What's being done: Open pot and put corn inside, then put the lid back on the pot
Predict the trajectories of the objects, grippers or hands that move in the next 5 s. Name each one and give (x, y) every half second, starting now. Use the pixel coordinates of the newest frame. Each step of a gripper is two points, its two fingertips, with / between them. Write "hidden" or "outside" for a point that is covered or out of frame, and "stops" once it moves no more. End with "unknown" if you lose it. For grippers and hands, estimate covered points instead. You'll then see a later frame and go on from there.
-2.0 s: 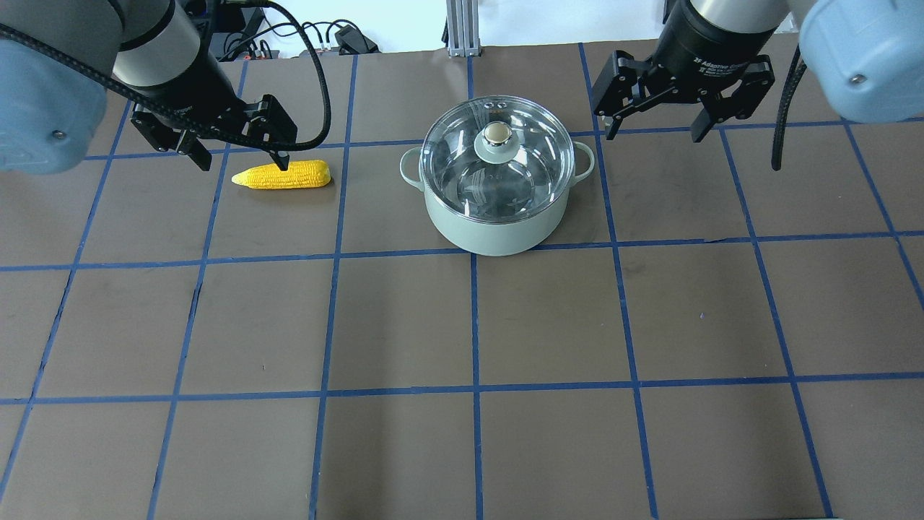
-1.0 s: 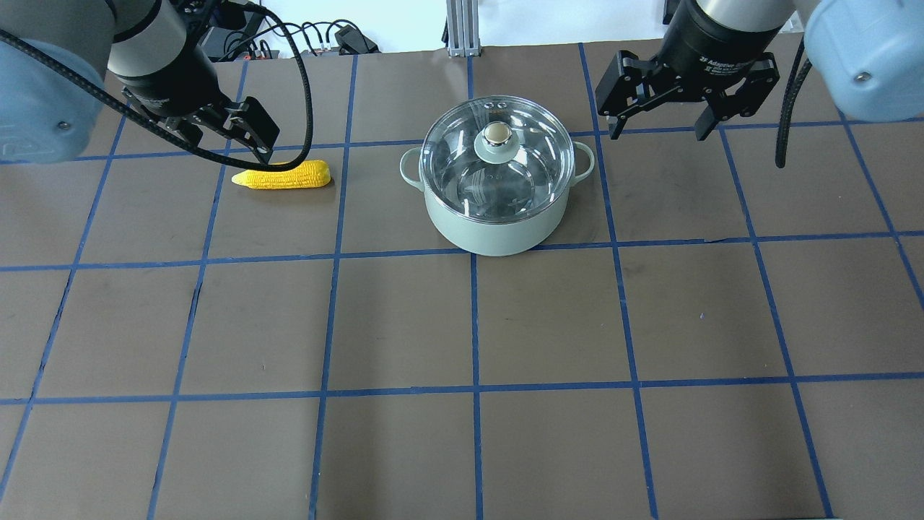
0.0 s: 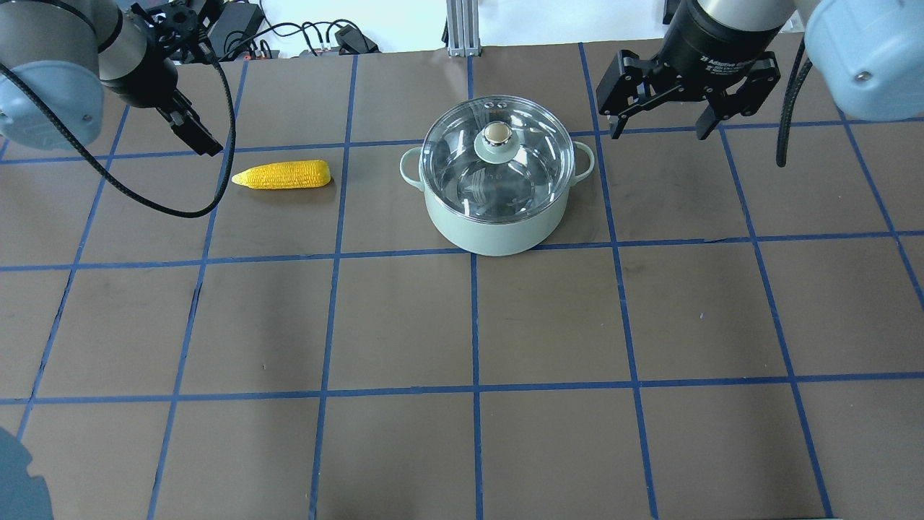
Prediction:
yellow corn cob: (283, 175) (283, 175) (283, 175) (283, 175) (283, 175) (280, 171) (272, 158) (259, 136) (259, 110) (293, 101) (324, 95)
robot's left gripper: (189, 111)/(218, 151) (246, 130)/(263, 167) (261, 135)/(272, 173) (271, 145)/(280, 183) (277, 155)/(286, 191) (282, 162)/(289, 193) (280, 162)/(285, 180) (252, 126)/(258, 146) (260, 105)/(266, 123) (300, 95)/(307, 113) (325, 90)/(333, 108)
robot's right gripper: (617, 132)/(696, 134) (617, 133)/(696, 134) (617, 132)/(696, 134) (606, 97)/(681, 100) (540, 86)/(605, 91) (483, 104)/(541, 108) (471, 121)/(527, 122) (477, 127)/(522, 128) (488, 126)/(515, 126) (498, 113)/(517, 113) (490, 116)/(520, 117)

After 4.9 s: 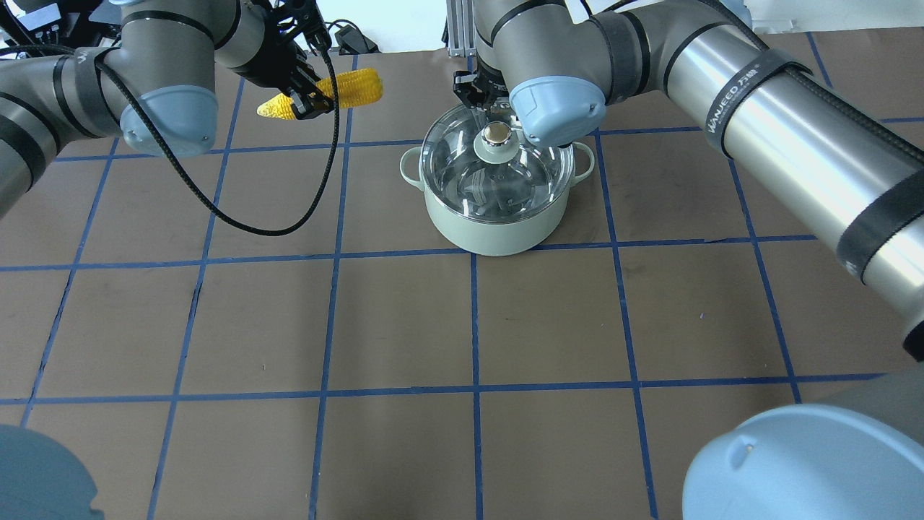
yellow corn cob: (323, 94) (324, 99) (321, 102) (309, 101) (302, 95) (303, 91) (309, 88) (366, 90) (427, 103) (476, 132) (488, 145)
glass pot lid with knob: (497, 157) (497, 157) (497, 157) (497, 156) (497, 151) (509, 145) (526, 140) (591, 148) (638, 150) (652, 144) (656, 143)
robot's left gripper: (324, 90)/(332, 108) (328, 94)/(333, 114) (325, 97)/(329, 117) (310, 97)/(314, 116) (304, 89)/(310, 109) (303, 85)/(309, 105) (306, 82)/(313, 102) (350, 83)/(358, 103) (435, 95)/(441, 117) (480, 128)/(484, 148) (495, 139)/(499, 159)
robot's right gripper: (495, 115)/(517, 116) (482, 123)/(520, 125) (481, 139)/(517, 141) (486, 141)/(516, 143) (485, 136)/(515, 138) (485, 132)/(516, 134) (514, 114)/(550, 114) (585, 120)/(627, 118) (622, 122)/(666, 120) (636, 118)/(679, 116) (640, 117)/(684, 114)

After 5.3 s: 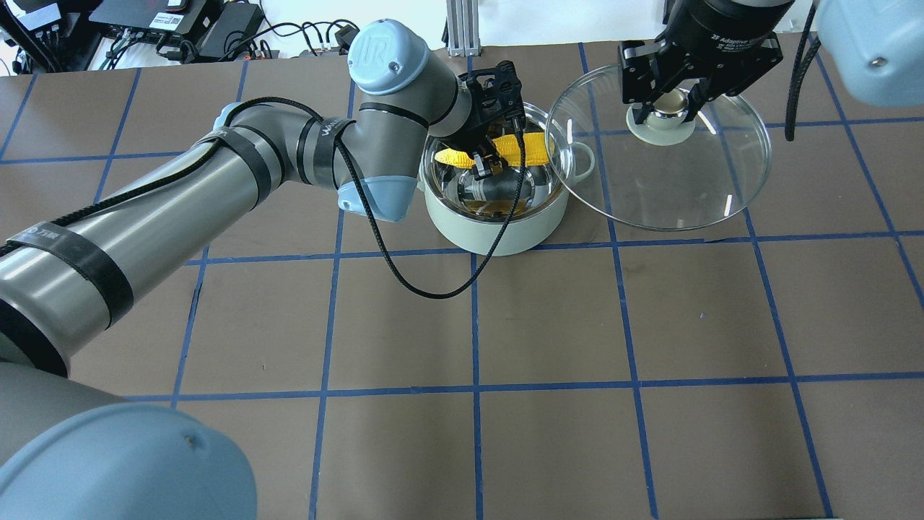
yellow corn cob: (495, 152) (500, 171) stops
glass pot lid with knob: (658, 143) (658, 143) (656, 141) (623, 127) (578, 125) (542, 138) (506, 151) (498, 155) stops
robot's left gripper: (497, 144)/(501, 164) (488, 122)/(507, 164) (460, 108)/(489, 154) (329, 98)/(368, 131) (246, 113)/(303, 123) (225, 153)/(290, 147) (187, 164)/(256, 164) (184, 165)/(255, 161) (197, 165)/(267, 157) (209, 163)/(277, 154) (210, 166)/(278, 157)
robot's right gripper: (640, 117)/(684, 115) (640, 117)/(684, 114) (639, 116)/(683, 113) (618, 97)/(660, 95) (546, 97)/(583, 97) (505, 112)/(538, 112) (489, 132)/(521, 131) (486, 136)/(517, 136) (485, 141)/(516, 140) stops

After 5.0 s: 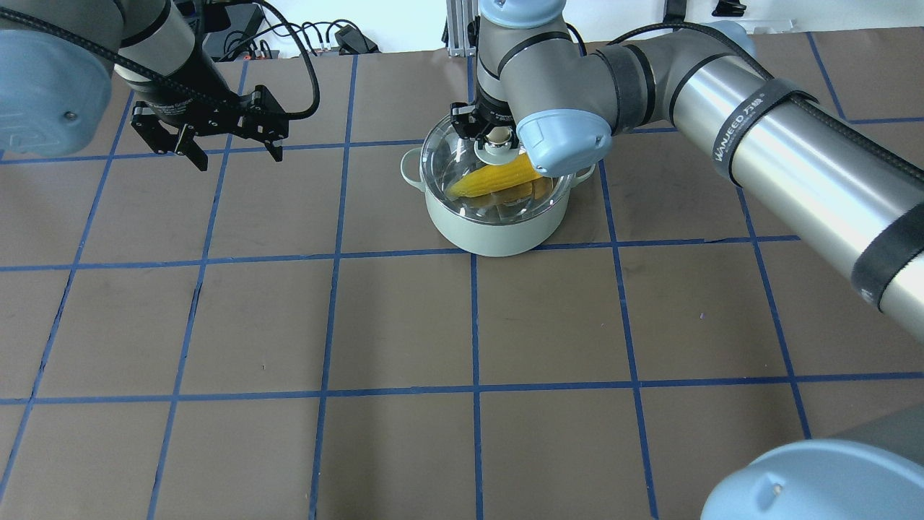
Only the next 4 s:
robot's right gripper: (485, 146)/(515, 145) (484, 142)/(514, 141) (483, 139)/(514, 139) (484, 142)/(515, 141) (481, 142)/(519, 141) (490, 117)/(552, 116) (595, 90)/(672, 94) (637, 122)/(725, 124) (637, 128)/(725, 130)

